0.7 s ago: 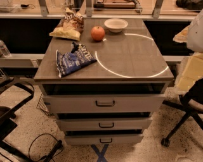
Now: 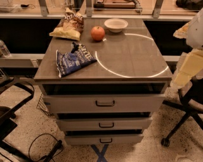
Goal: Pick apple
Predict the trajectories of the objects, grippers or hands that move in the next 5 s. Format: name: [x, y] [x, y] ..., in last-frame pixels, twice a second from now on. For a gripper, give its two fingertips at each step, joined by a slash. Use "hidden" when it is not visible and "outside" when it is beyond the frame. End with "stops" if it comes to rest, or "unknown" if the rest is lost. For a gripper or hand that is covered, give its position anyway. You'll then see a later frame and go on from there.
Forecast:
robot gripper: [173, 87]/[174, 34] [159, 81]/[168, 34] [146, 74]/[162, 33] [137, 60]/[160, 19] [134, 58]/[158, 15] [121, 46]/[143, 8] [111, 41]/[131, 8] [102, 39]/[122, 12] [93, 37]/[113, 16] [90, 39]/[110, 19] [88, 41]/[106, 23]

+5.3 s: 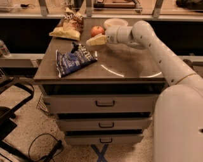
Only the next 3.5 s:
red apple: [98, 34] [97, 33] [95, 34] [92, 35] [89, 35] [93, 30] [98, 25] [101, 21]
robot gripper: [87, 43]/[107, 25] [86, 44]/[103, 27] [86, 43]/[100, 29] [86, 42]/[97, 31] [86, 41]/[93, 32] [90, 36]/[98, 26] [94, 32]/[102, 19] [97, 29]/[105, 15]

